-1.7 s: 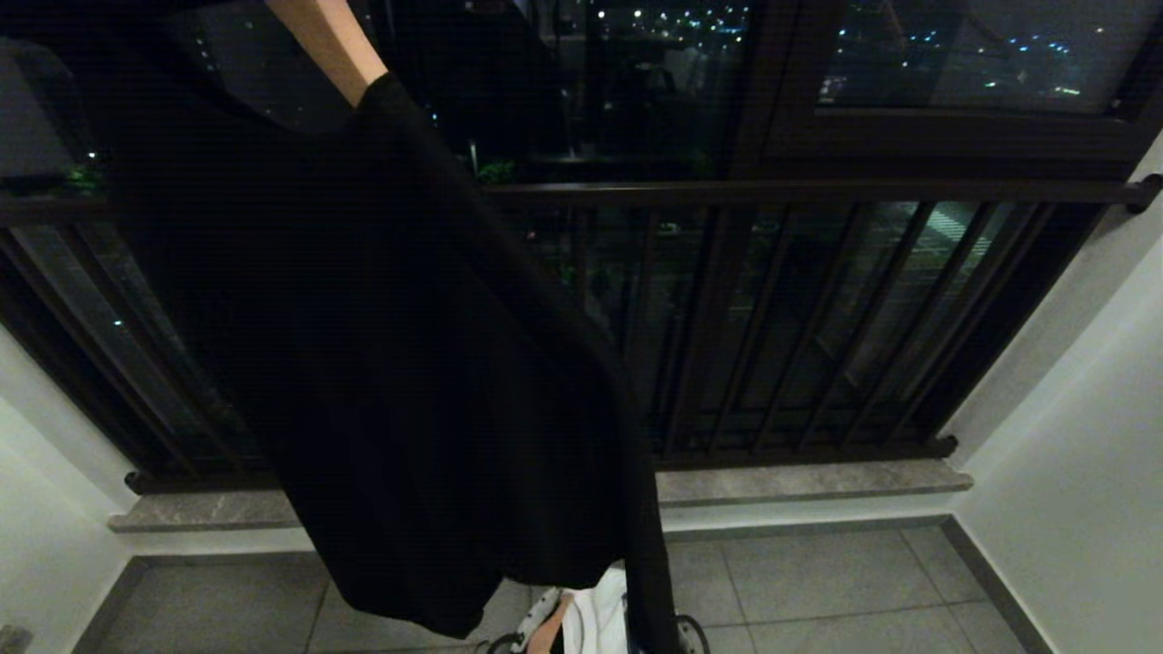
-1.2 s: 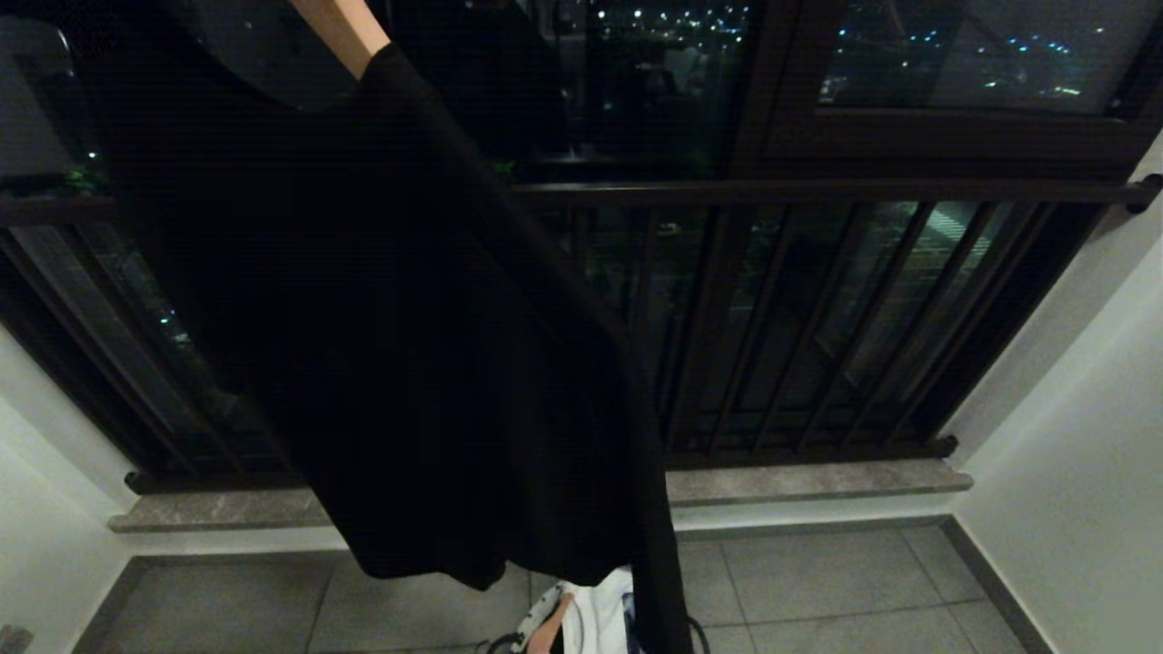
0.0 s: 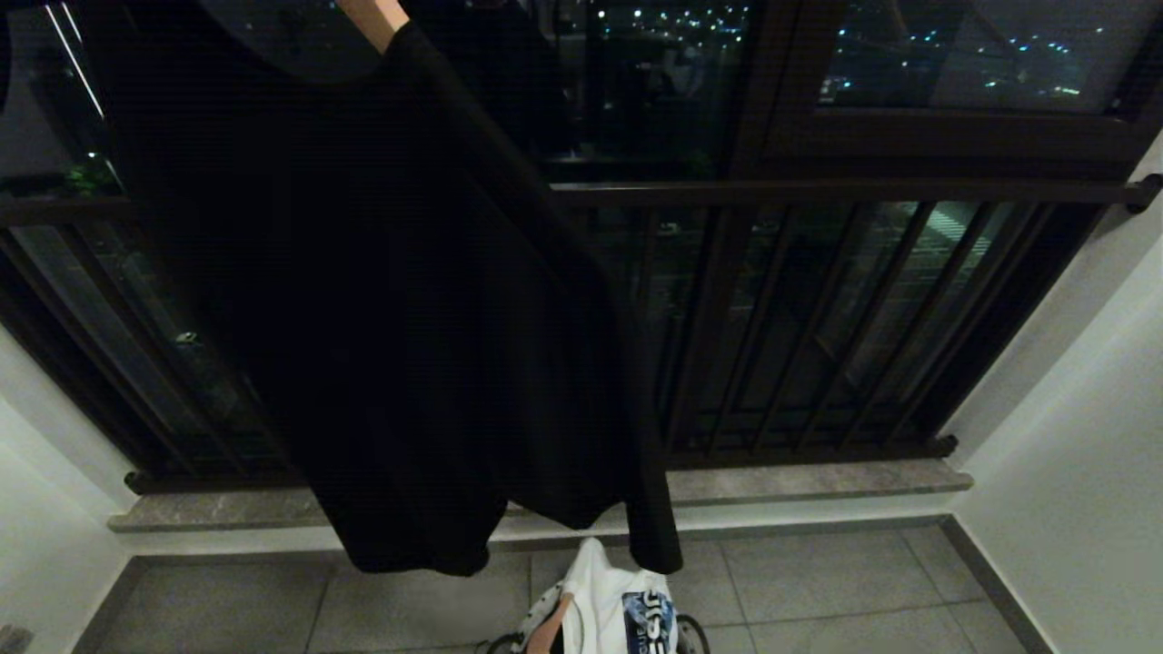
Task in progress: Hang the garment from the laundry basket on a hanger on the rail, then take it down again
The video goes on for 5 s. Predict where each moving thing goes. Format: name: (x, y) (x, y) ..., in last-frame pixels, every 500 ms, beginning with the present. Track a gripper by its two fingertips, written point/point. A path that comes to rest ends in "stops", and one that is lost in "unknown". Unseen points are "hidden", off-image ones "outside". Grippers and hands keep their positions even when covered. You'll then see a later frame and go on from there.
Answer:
black shirt on wooden hanger: (376, 278) (364, 281) (355, 285) (364, 297) (373, 309) (401, 320) (454, 342) (428, 372) (354, 400) (320, 402) (350, 392)
left gripper: outside outside outside outside (265, 11)/(251, 2) (265, 20)/(251, 6) (285, 35)/(265, 13) (208, 58)/(201, 42) (56, 138)/(49, 120) outside outside

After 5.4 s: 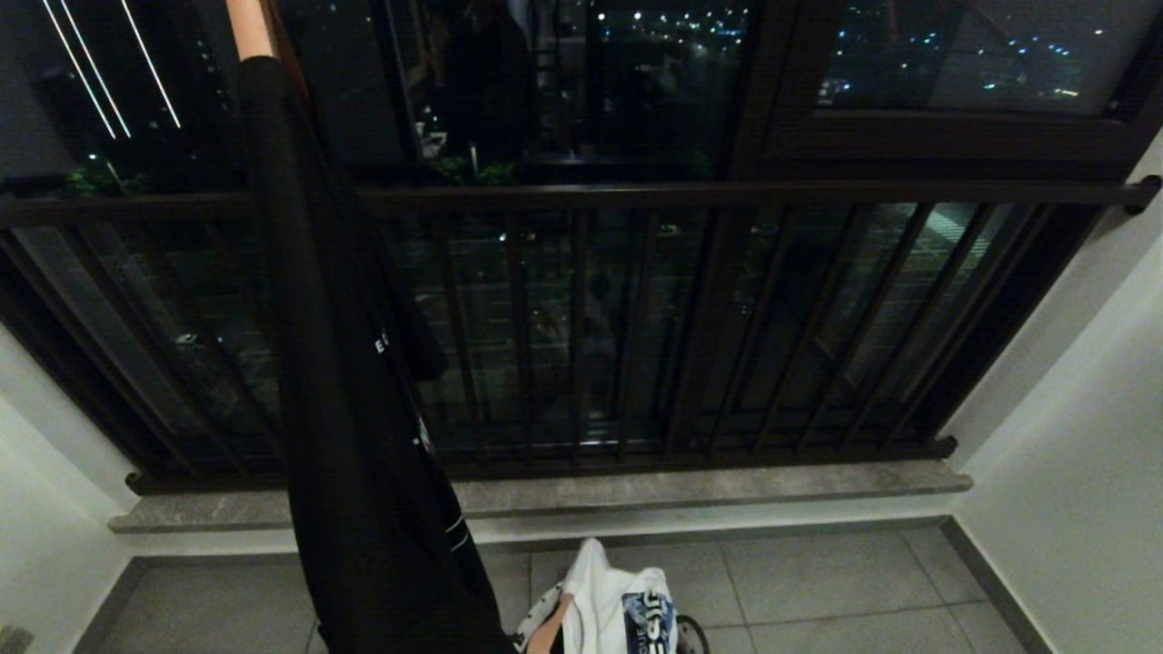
black shirt on wooden hanger: (363, 378) (373, 389) (356, 400) (305, 403) (353, 392) (378, 387) (379, 390) (369, 397) (360, 403) (371, 395) (369, 382)

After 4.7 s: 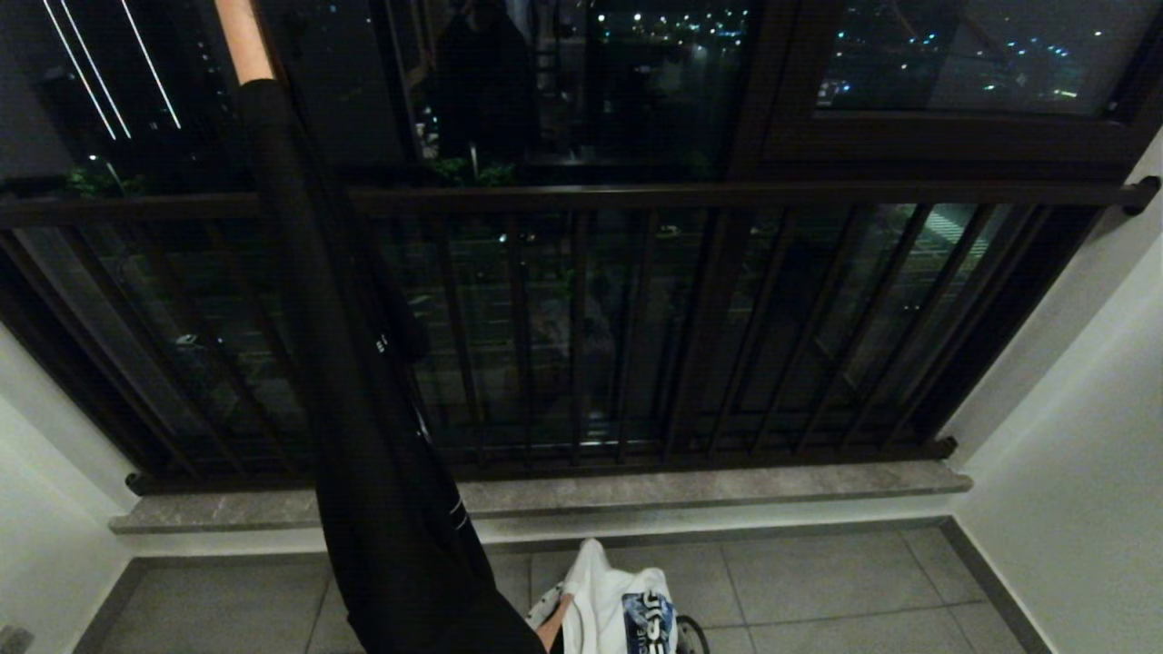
black shirt on wooden hanger: (374, 392) (365, 376) (334, 354) (239, 337) (220, 344) (238, 332) (267, 308) (367, 256) (370, 245) (312, 259) (254, 273)
white printed T-shirt on wooden hanger: (607, 629) (607, 628) (609, 621) (610, 614) (615, 606) (620, 593) (625, 578) (629, 564) (631, 558) stops

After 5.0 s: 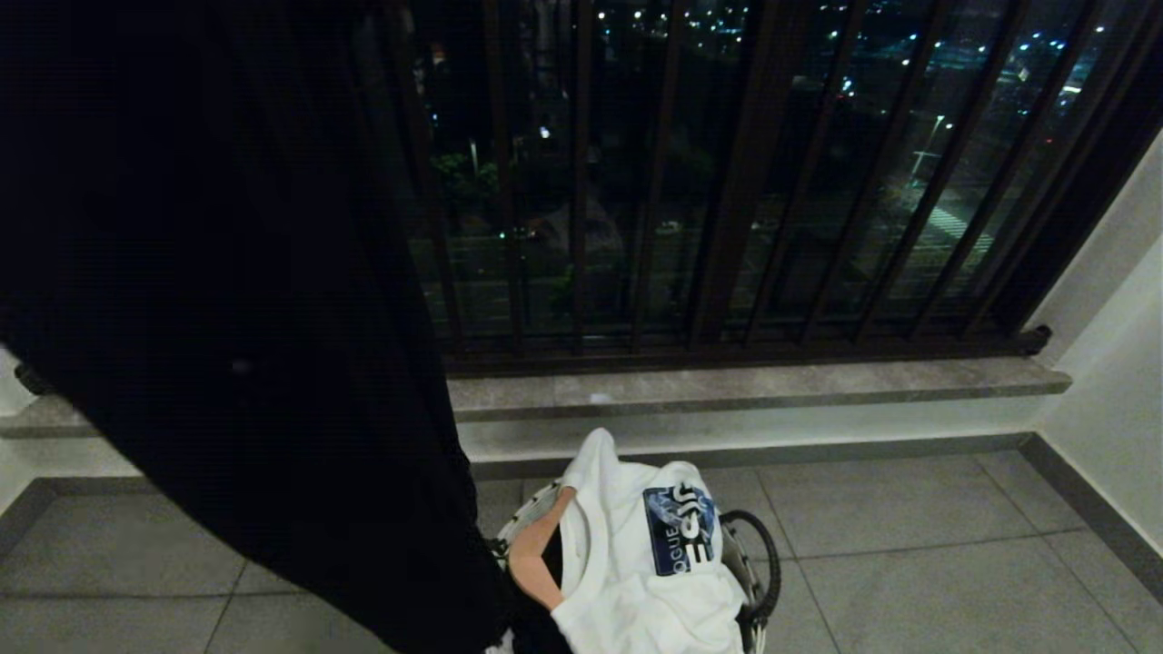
black shirt on wooden hanger: (254, 273) (277, 235) (216, 337) (198, 345) (168, 350) (138, 354) (130, 345) (143, 345) (154, 345) (143, 351) (129, 354)
white printed T-shirt on wooden hanger: (634, 552) (634, 552) (636, 542) (640, 532) (643, 526) stops
right gripper: outside outside outside outside outside outside outside outside (1070, 594)/(1075, 582) (839, 517)/(845, 506) (693, 502)/(698, 491)

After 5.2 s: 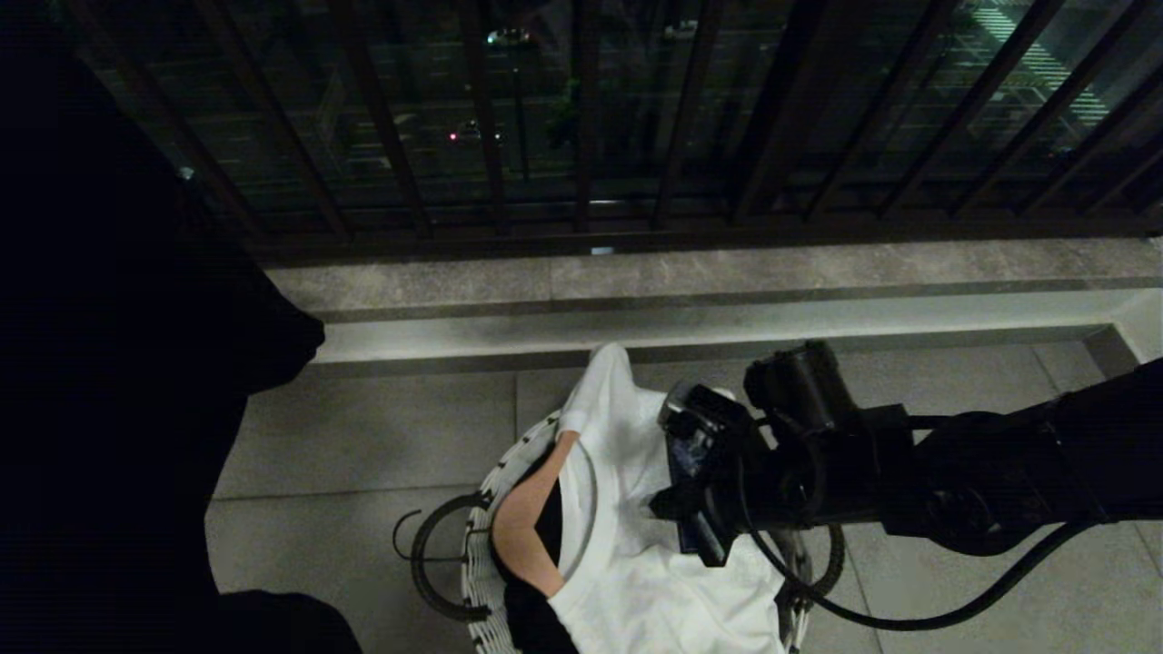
black shirt on wooden hanger: (124, 354) (138, 349) (155, 344) (149, 347) (132, 353) (136, 350) (140, 347) (144, 345) (148, 345) (142, 347) (134, 347)
white printed T-shirt on wooden hanger: (647, 520) (647, 520) (647, 520) (647, 520) (647, 519) (648, 519) (648, 518) (657, 515) (672, 510) (696, 497) (725, 468)
right gripper: (651, 507)/(656, 496) (589, 535)/(595, 495) (534, 560)/(545, 496) (512, 570)/(530, 504) (501, 573)/(523, 514) (501, 569)/(522, 519) (500, 565)/(520, 525) (510, 561)/(530, 524) (526, 557)/(547, 518) (551, 522)/(579, 480) (591, 446)/(631, 403)

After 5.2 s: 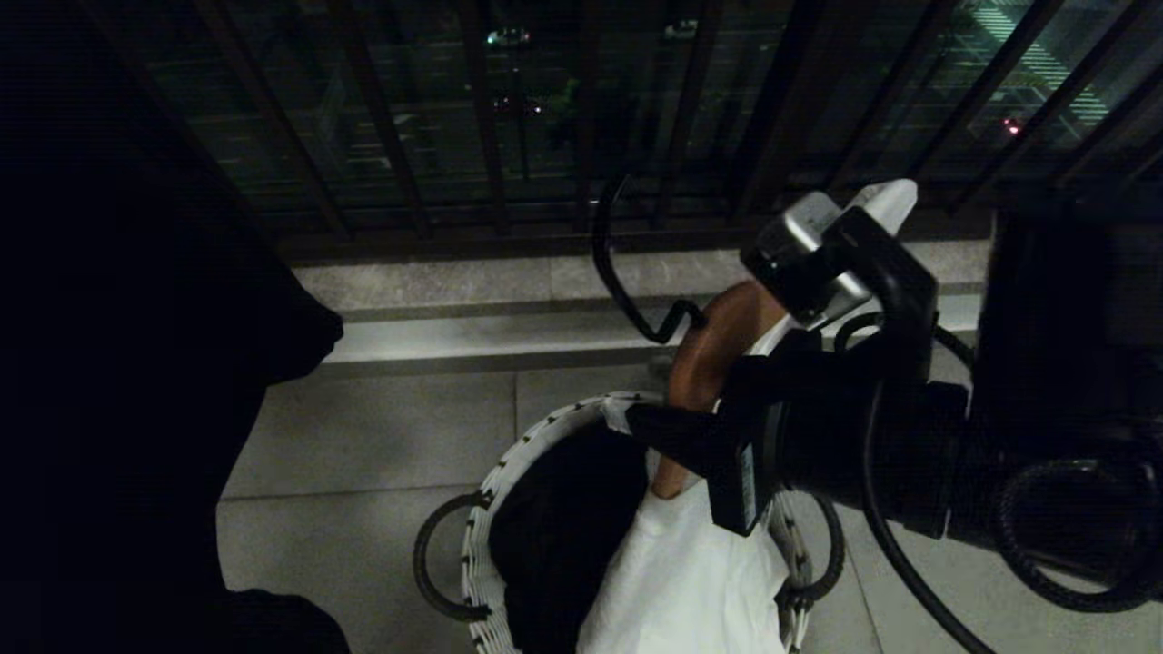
black shirt on wooden hanger: (131, 345) (142, 345) (154, 343) (154, 342) (143, 344) (138, 345) (155, 345) (172, 345) (189, 344) (203, 340) (209, 336)
white printed T-shirt on wooden hanger: (736, 454) (784, 406) (836, 362) (873, 345) (898, 345) (920, 346) (933, 353) (946, 359) (964, 372) (991, 403) (1009, 436)
right gripper: (609, 412)/(654, 369) (684, 317)/(735, 279) (785, 207)/(845, 179) outside outside outside outside outside outside outside outside

